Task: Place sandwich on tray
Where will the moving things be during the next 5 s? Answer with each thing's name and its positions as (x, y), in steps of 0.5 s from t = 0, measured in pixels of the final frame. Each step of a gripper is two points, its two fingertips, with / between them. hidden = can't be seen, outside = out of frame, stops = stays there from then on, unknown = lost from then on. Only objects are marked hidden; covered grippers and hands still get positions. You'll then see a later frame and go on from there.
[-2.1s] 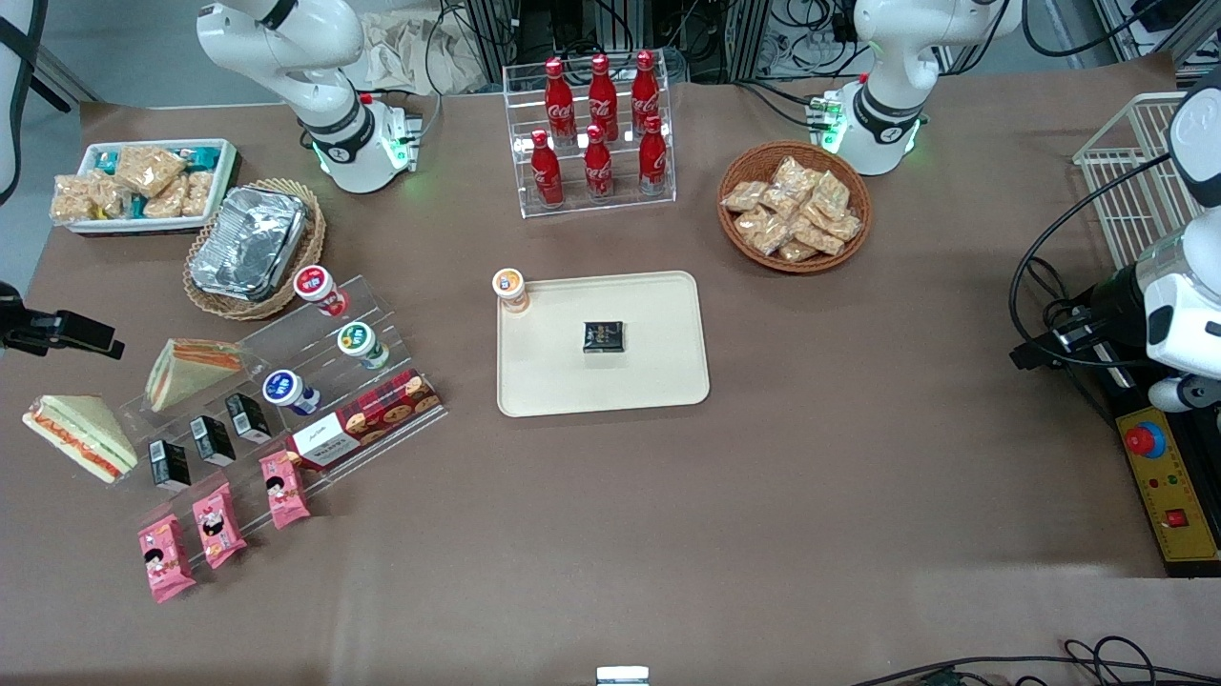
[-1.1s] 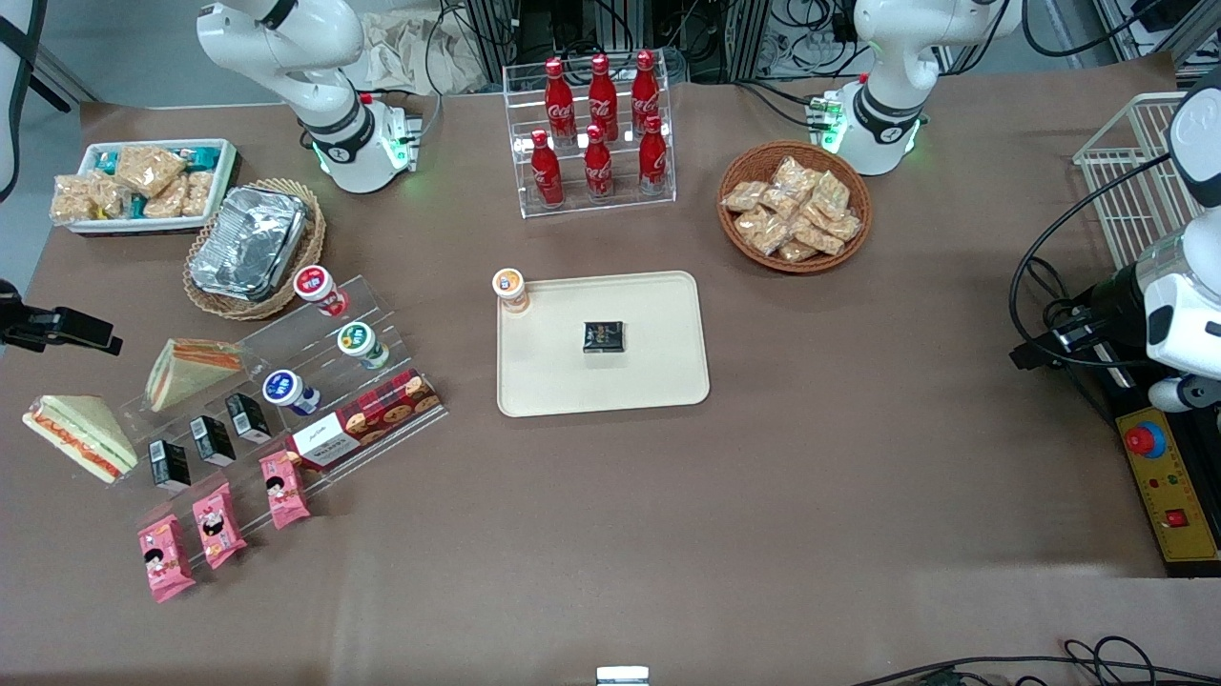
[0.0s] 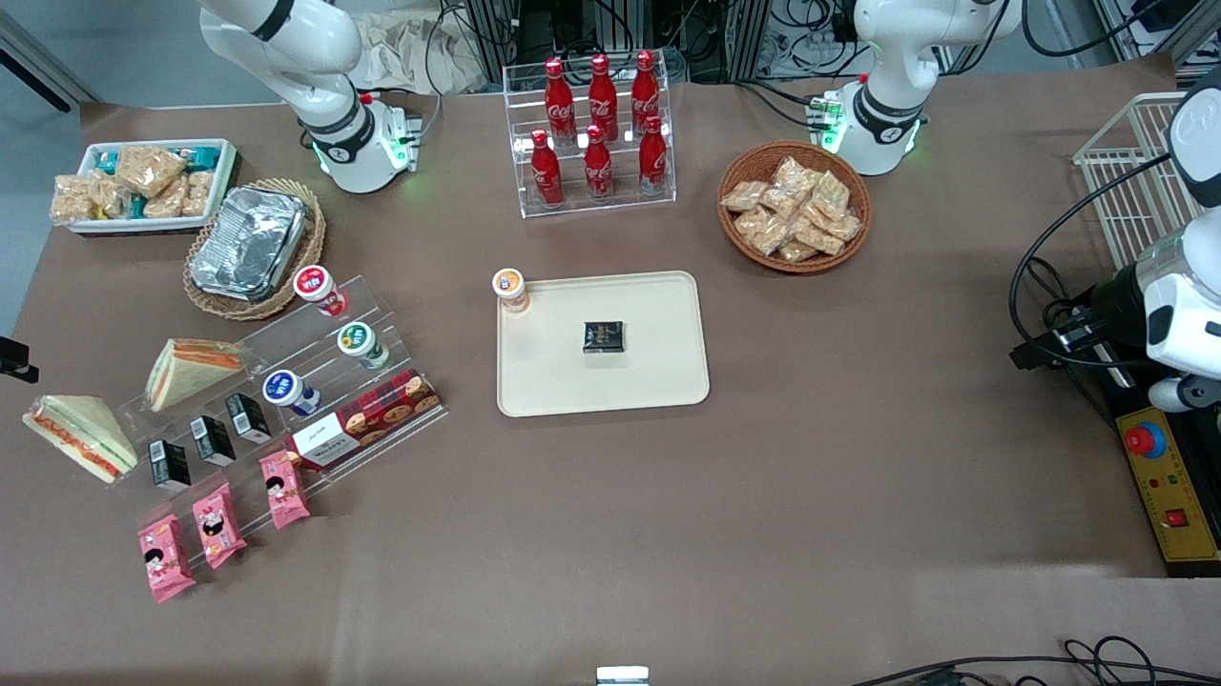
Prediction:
wrapped triangular sandwich: (80, 436) (80, 436) (80, 436) (79, 437) (64, 449) (50, 460) (55, 474) (153, 484) (287, 460) (396, 429) (494, 402)
gripper: outside/(34, 377) outside/(56, 394) (20, 441)/(81, 412) (45, 440)/(101, 412) (65, 437)/(97, 420) (49, 435)/(65, 428) (47, 460)/(63, 452) (124, 476)/(138, 465) (267, 450)/(277, 438) (374, 425)/(380, 412) (471, 404)/(474, 392)

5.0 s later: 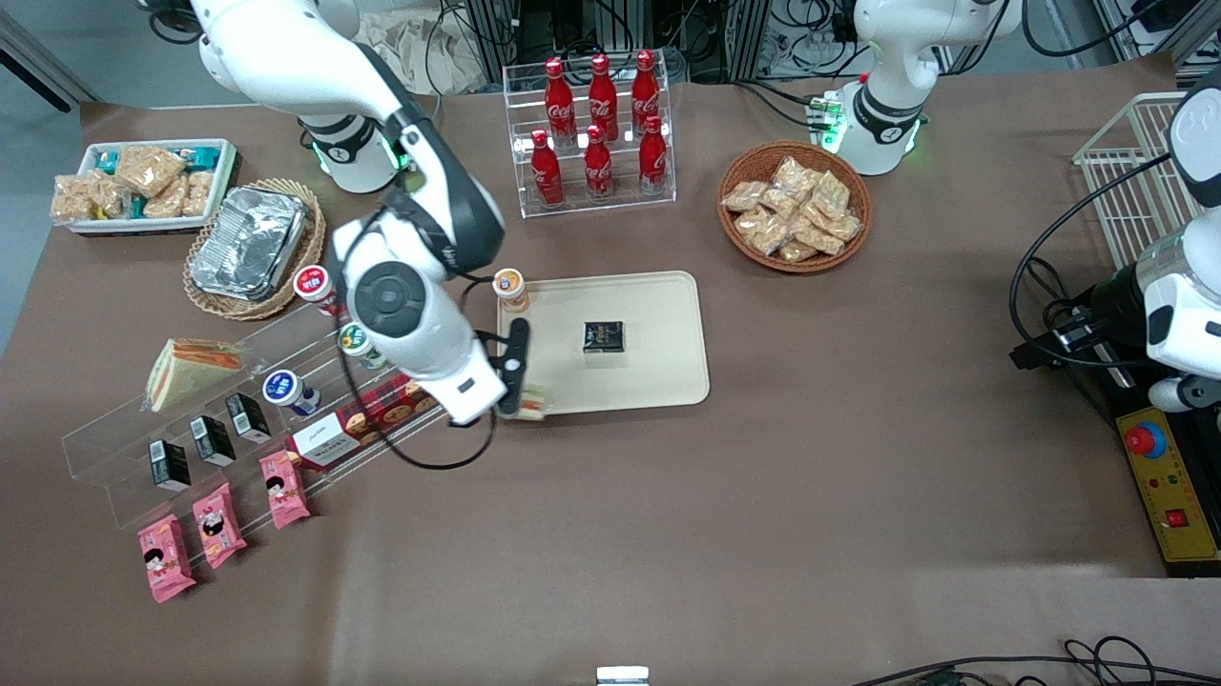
wrapped triangular sandwich: (502, 400) (556, 402) (574, 402) (583, 393) stops
gripper: (479, 403)/(481, 390) (550, 404)/(551, 393) (560, 408)/(561, 398) (575, 398)/(575, 387) (579, 389)/(580, 379) (573, 401)/(575, 372) (540, 431)/(550, 381) (407, 450)/(441, 400) (253, 453)/(314, 424) (141, 396)/(205, 394) (107, 360)/(166, 362)

